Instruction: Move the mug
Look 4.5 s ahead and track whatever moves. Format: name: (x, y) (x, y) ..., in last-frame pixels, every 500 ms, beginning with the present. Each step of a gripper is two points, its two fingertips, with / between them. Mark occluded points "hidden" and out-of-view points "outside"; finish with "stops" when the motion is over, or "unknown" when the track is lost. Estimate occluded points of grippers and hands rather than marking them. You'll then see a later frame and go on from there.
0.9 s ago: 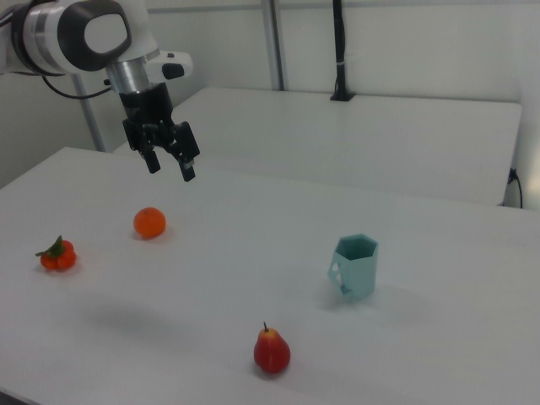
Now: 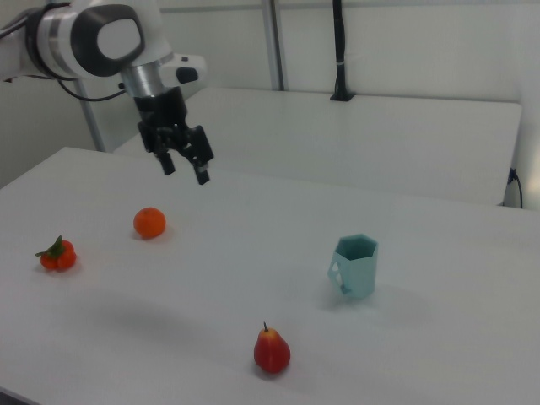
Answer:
light teal mug: (354, 266) (354, 266) (354, 266) (354, 266) (332, 258) (295, 245) (260, 241) (226, 246) (192, 252) (189, 252)
gripper: (204, 182)/(173, 174) (279, 216)/(250, 202) (338, 268)/(303, 252) (347, 290)/(317, 275) (342, 288)/(334, 284) (310, 266)/(302, 263) (222, 266)/(215, 263) (175, 276)/(165, 271) (158, 240)/(130, 233) (158, 173)/(124, 170)

